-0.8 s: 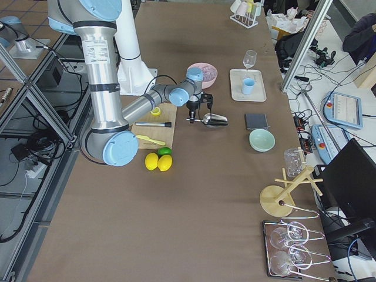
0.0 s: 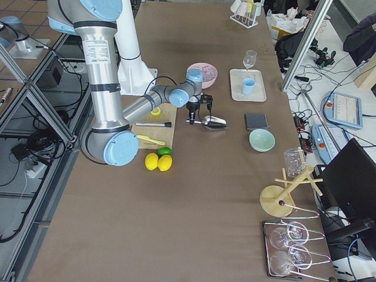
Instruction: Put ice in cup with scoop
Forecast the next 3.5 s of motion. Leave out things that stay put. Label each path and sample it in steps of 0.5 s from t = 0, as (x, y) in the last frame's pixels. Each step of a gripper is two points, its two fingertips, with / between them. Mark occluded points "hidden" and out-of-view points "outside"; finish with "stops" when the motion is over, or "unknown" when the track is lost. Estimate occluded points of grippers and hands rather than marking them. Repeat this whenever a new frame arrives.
robot's right gripper: (191, 121)/(191, 124) (191, 116)/(190, 124) (193, 113)/(193, 124) (198, 119)/(198, 131) (197, 149)/(199, 164) (189, 180)/(191, 200) (186, 187)/(187, 208) (186, 187)/(186, 208)

